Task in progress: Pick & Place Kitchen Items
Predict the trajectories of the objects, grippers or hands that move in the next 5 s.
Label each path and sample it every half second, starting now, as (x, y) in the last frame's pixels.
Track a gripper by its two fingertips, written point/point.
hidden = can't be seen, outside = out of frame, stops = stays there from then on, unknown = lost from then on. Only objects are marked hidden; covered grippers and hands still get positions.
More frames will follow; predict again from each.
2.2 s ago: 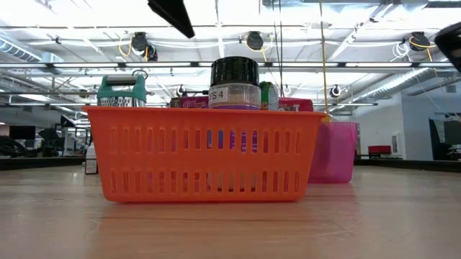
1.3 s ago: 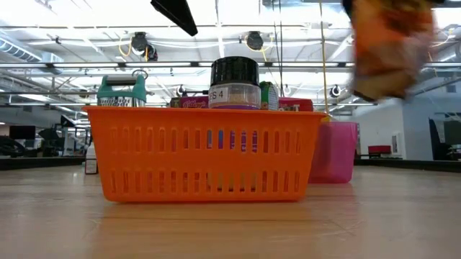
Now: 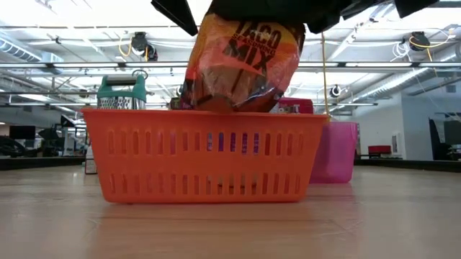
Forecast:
taco seasoning packet: (249, 42) (251, 46) (257, 56) (265, 56) (240, 83) (202, 105) (193, 105) stops
robot's left gripper: (196, 32)/(190, 21) (204, 26)/(198, 14) (206, 24)/(200, 11) (207, 23)/(202, 10) (207, 23)/(202, 10) (211, 19)/(207, 5) outside outside (106, 24)/outside outside outside
robot's right gripper: (222, 11)/(222, 11) (225, 20)/(225, 20) (230, 24)/(230, 24) (237, 36)/(237, 36) (242, 30)/(242, 31) (238, 40)/(231, 48) outside outside outside stops

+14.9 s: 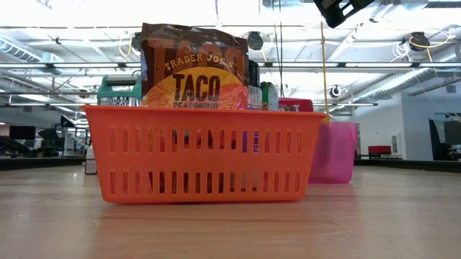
red-capped spice bottle: hidden hidden hidden hidden (57, 104) (107, 71) (146, 61) (166, 71) (179, 83) (189, 89) (192, 86)
clear spice jar with black lid: (234, 124) (234, 124) (234, 124) (234, 124) (234, 124) (234, 124) (234, 124) (240, 124) (250, 124) (254, 124) (255, 124)
robot's left gripper: outside outside outside (32, 113)/(42, 87) (79, 103)/(94, 84) (123, 62)/(140, 37) (176, 54)/(196, 30) (191, 74)/(216, 50) (194, 82)/(222, 56) (199, 86)/(227, 61) (201, 76)/(233, 45)

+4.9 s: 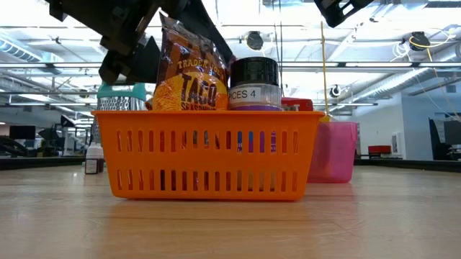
taco seasoning packet: (190, 106) (190, 106) (191, 107) (200, 110) (221, 114) (225, 115) stops
red-capped spice bottle: (192, 86) (196, 85) (187, 107) (177, 126) (167, 138) stops
robot's left gripper: (198, 80)/(229, 52) (202, 78)/(233, 47) (202, 84)/(237, 51) (200, 84)/(239, 48) (186, 79)/(219, 57) (109, 81)/(138, 70) (84, 93)/(115, 84) (73, 118)/(107, 120) (69, 149)/(105, 151) (70, 157)/(107, 160) (74, 159)/(111, 165)

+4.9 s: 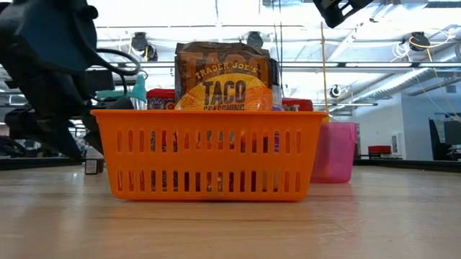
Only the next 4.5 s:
small brown bottle with white cap: (91, 159) (92, 159) (92, 158) (92, 158) hidden (171, 76) hidden hidden hidden hidden
robot's left gripper: (75, 158)/(111, 163) (81, 159)/(104, 164) (90, 162)/(93, 163) (89, 160)/(92, 161) (115, 113)/(118, 114) (166, 78)/(169, 78) (209, 85)/(211, 86) (230, 86)/(231, 86) (238, 100)/(239, 100) (232, 106)/(234, 107)

